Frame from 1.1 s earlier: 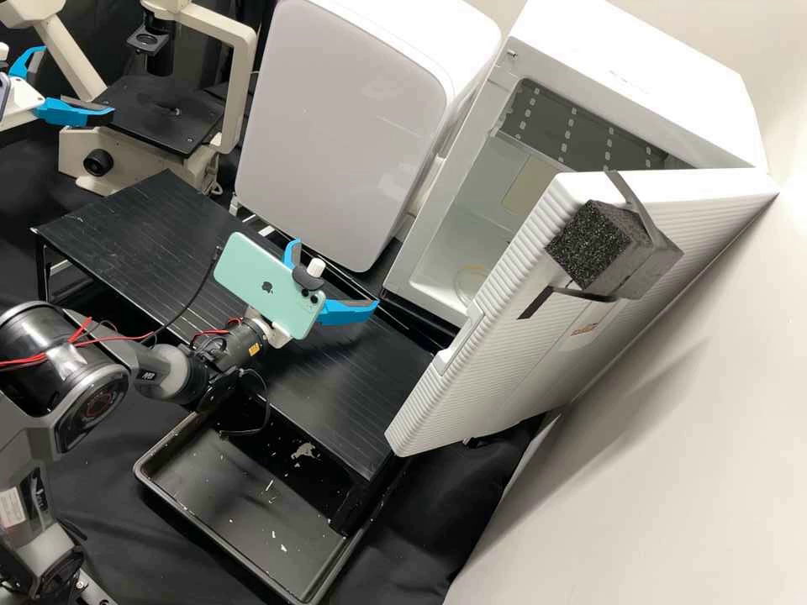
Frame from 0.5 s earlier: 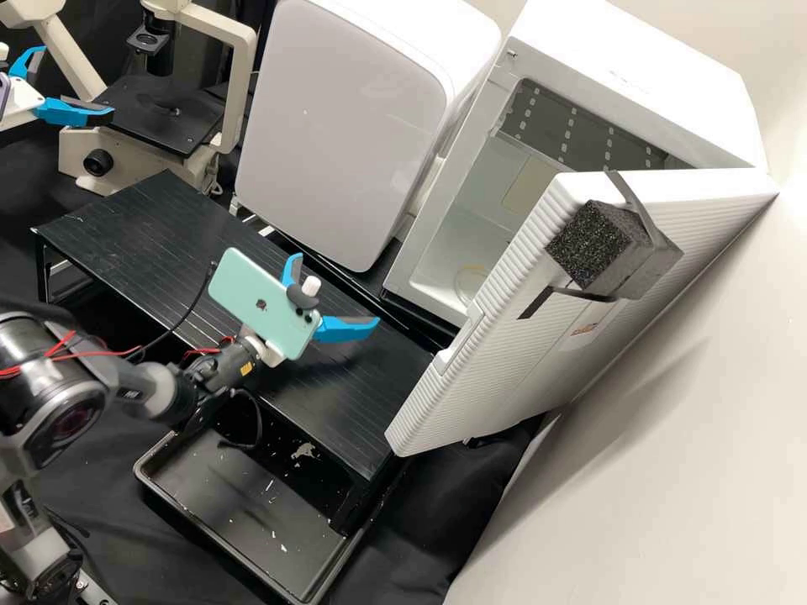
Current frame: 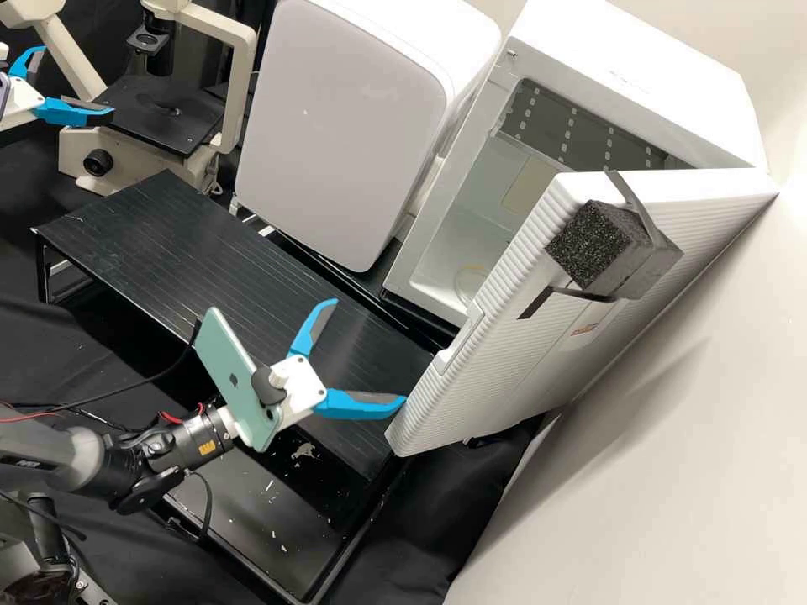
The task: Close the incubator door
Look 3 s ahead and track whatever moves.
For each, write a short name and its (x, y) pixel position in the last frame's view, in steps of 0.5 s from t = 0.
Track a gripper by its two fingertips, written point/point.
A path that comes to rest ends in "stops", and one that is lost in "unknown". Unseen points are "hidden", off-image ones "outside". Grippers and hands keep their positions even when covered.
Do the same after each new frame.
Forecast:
white ribbed incubator door: (571, 301) (590, 324) (588, 321) (586, 318) (580, 310) (566, 283) (555, 232)
robot's right gripper: (400, 398)/(329, 299) (427, 467)/(374, 344) (438, 509)/(395, 374) (456, 493)/(409, 371) (453, 479)/(404, 356) (425, 419)/(365, 308) (389, 339)/(297, 246)

